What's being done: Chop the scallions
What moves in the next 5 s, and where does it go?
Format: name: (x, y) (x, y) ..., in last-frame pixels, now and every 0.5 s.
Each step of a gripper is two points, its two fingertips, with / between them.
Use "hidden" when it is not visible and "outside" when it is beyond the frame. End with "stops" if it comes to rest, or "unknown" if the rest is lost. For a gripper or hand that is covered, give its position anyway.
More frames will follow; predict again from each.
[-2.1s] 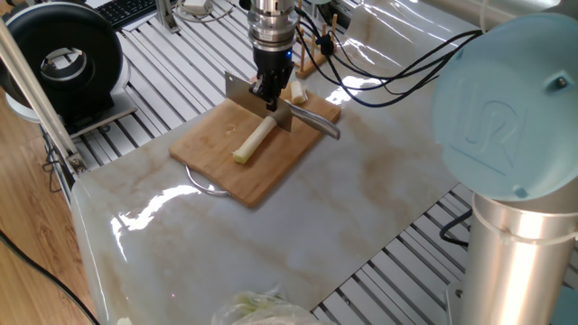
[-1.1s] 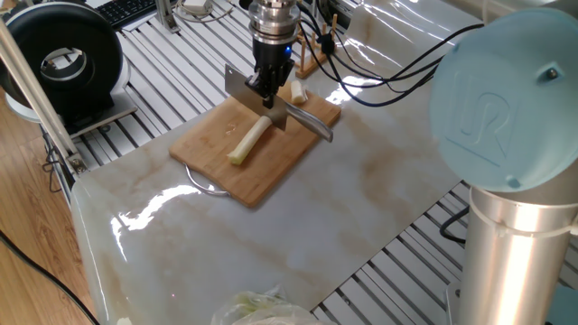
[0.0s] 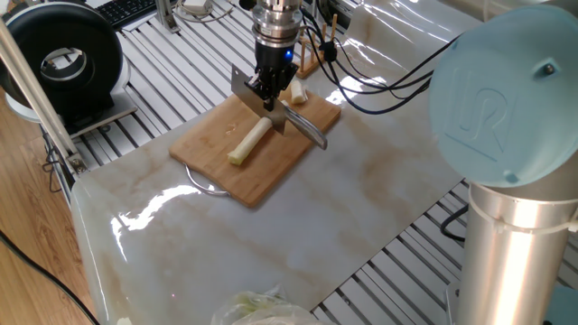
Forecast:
gripper: (268, 109)/(268, 109) (274, 108)/(274, 108) (274, 109)/(275, 109) (280, 108)/(280, 107) (281, 108)/(282, 108) (282, 107)/(283, 107) (276, 104)/(277, 103) (269, 106)/(269, 106) (269, 108)/(270, 108) (274, 108)/(275, 108) (278, 109)/(278, 109)

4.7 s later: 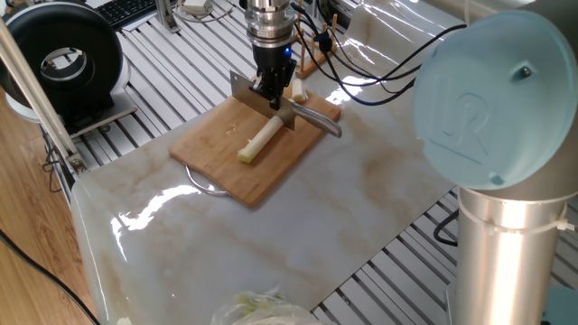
steel cleaver: (275, 106) (278, 103) (275, 103) (273, 102) (270, 100) (269, 100) (269, 100) (265, 97) (262, 96) stops
long scallion stalk: (265, 135) (268, 134) (267, 133) (265, 132) (262, 131) (262, 131) (262, 131) (258, 129) stops
gripper: (275, 109)/(276, 109) (279, 107)/(280, 107) (274, 105)/(275, 105) (270, 105)/(270, 105) (268, 103)/(269, 103) (265, 104)/(266, 104) (265, 103)/(265, 103) (263, 100)/(264, 100) (260, 100)/(260, 99) (258, 103)/(258, 102) (261, 108)/(262, 107)

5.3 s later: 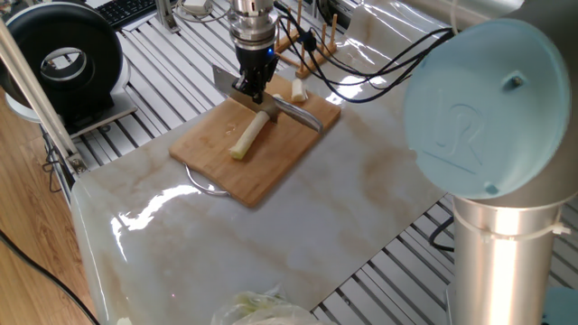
steel cleaver: (258, 99) (265, 102) (267, 104) (268, 104) (273, 102) (272, 99) (271, 98) stops
long scallion stalk: (254, 130) (257, 135) (259, 134) (260, 133) (264, 133) (264, 132) (265, 131) (266, 131) (264, 131) stops

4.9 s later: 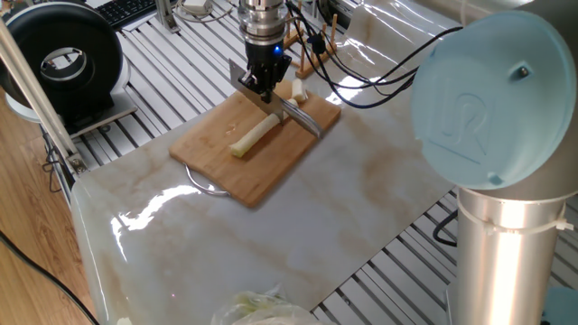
steel cleaver: (268, 98) (263, 101) (267, 102) (270, 98) (264, 96) (255, 97) (256, 93) (258, 93) (258, 89) (263, 90) (270, 97)
long scallion stalk: (262, 129) (256, 132) (259, 132) (264, 129) (260, 127) (250, 133) (254, 131) stops

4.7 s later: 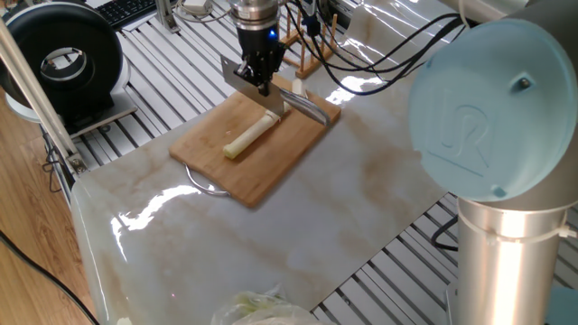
steel cleaver: (266, 91) (271, 100) (271, 103) (270, 106) (269, 107) (272, 107) (276, 107) (278, 109) (281, 109) stops
gripper: (266, 95)/(266, 95) (271, 104)/(271, 103) (269, 106)/(270, 105) (269, 110)/(269, 109) (269, 110)/(269, 110) (273, 110)/(273, 110) (276, 109)/(276, 109) (279, 112)/(280, 112) (287, 112)/(287, 112) stops

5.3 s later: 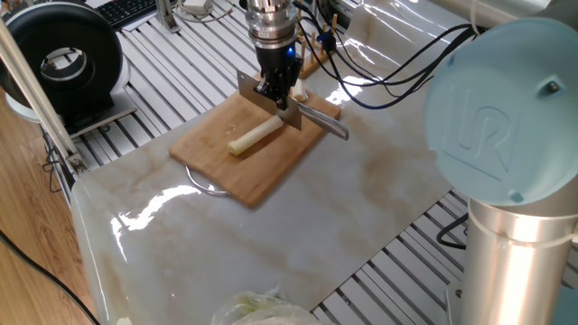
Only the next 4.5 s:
steel cleaver: (283, 106) (279, 105) (275, 105) (269, 101) (267, 100) (266, 101) (266, 101) (262, 97) (258, 95) (257, 97)
gripper: (283, 109)/(283, 108) (278, 107)/(278, 106) (274, 107)/(274, 107) (269, 103)/(269, 103) (267, 104)/(267, 103) (267, 105)/(267, 105) (266, 104)/(267, 104) (264, 103)/(264, 103) (257, 98)/(257, 97) (256, 102)/(256, 101)

